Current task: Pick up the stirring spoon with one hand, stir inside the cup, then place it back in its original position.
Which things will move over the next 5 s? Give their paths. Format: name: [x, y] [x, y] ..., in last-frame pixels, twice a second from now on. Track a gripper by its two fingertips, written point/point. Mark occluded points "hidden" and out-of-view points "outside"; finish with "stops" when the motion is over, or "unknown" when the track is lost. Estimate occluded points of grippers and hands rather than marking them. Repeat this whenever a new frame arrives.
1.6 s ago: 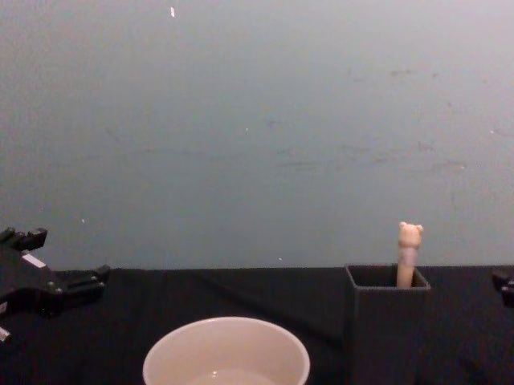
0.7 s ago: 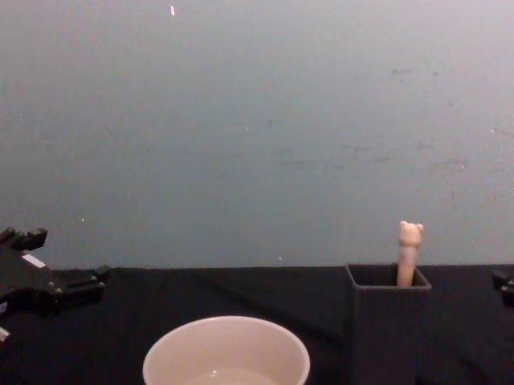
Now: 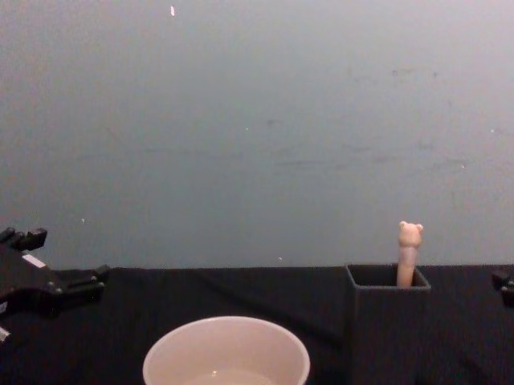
metal spoon with beige bear handle: [402, 305] [402, 305] [402, 305] [402, 305] [402, 305] [402, 305] [402, 305] [402, 305] [401, 281] [400, 242] [378, 216]
robot's right gripper: [502, 279]/outside [502, 279]/outside [476, 260]/outside [428, 262]/[468, 240] [391, 250]/[430, 233] [375, 252]/[414, 233] [377, 250]/[412, 234] [387, 245]/[403, 238] [392, 244]/[401, 239] [392, 203]/[401, 199] [402, 121]/[411, 117]

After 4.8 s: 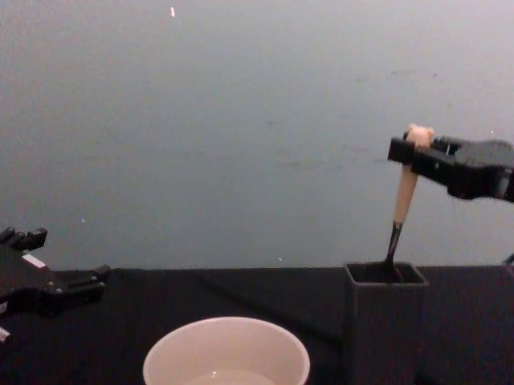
metal spoon with beige bear handle: [399, 219] [345, 213] [291, 206] [254, 235] [227, 287] [220, 312] [237, 313] [255, 326] [229, 325] [224, 305] [251, 302]
robot's right gripper: [397, 149]/[406, 145] [392, 86]/[401, 83] [303, 104]/[313, 98] [234, 169]/[243, 161] [209, 224]/[219, 215] [202, 254]/[211, 243] [219, 254]/[228, 244] [247, 253]/[255, 243] [211, 269]/[220, 256] [209, 240]/[218, 230] [237, 237]/[246, 227]

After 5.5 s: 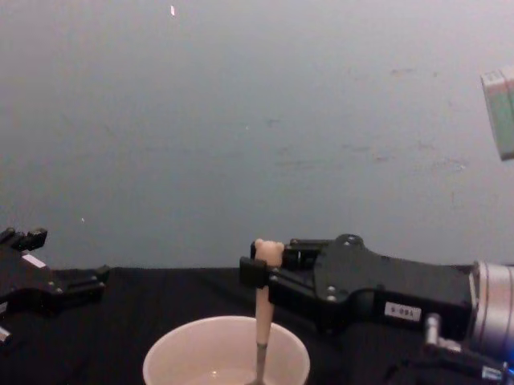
metal spoon with beige bear handle: [263, 336] [255, 323] [247, 311] [254, 311] [247, 325] [207, 325] [230, 302] [245, 301] [254, 322] [223, 342] [217, 308]
robot's right gripper: [248, 267]/[256, 255] [203, 268]/[212, 256] [216, 242]/[225, 232] [244, 241]/[253, 231] [239, 260]/[248, 249] [192, 254]/[202, 243] [213, 238]/[223, 229] [232, 237]/[242, 228] [245, 256]/[253, 245] [202, 270]/[212, 258] [204, 243]/[214, 233]

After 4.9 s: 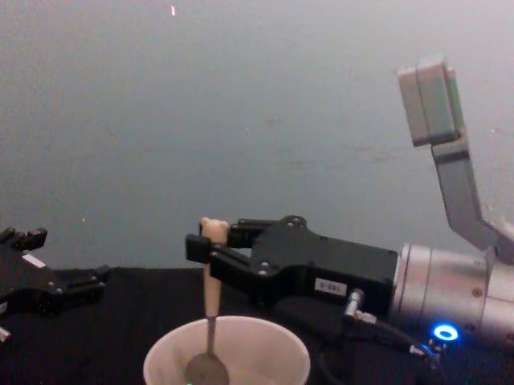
metal spoon with beige bear handle: [210, 310] [245, 302] [273, 249] [300, 196] [343, 175] [396, 175] [404, 214] [395, 263] [387, 294] [386, 303] [388, 307]
robot's right gripper: [193, 244]/[204, 234] [230, 238]/[240, 229] [235, 221]/[244, 212] [280, 131]/[289, 126] [361, 82]/[369, 77] [406, 98]/[414, 92] [406, 141]/[413, 135] [389, 200]/[396, 195] [380, 235]/[388, 230] [379, 245]/[388, 239] [376, 245]/[389, 236]

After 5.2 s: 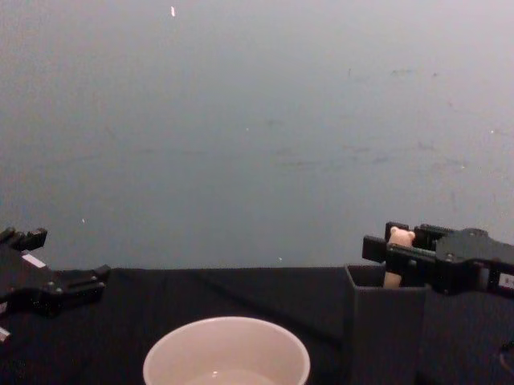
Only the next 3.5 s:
robot's right gripper: [371, 246]/[390, 234] [363, 252]/[399, 229] [379, 186]/[418, 165] [445, 202]/[500, 188] [440, 266]/[495, 250] [441, 261]/[495, 246] stops

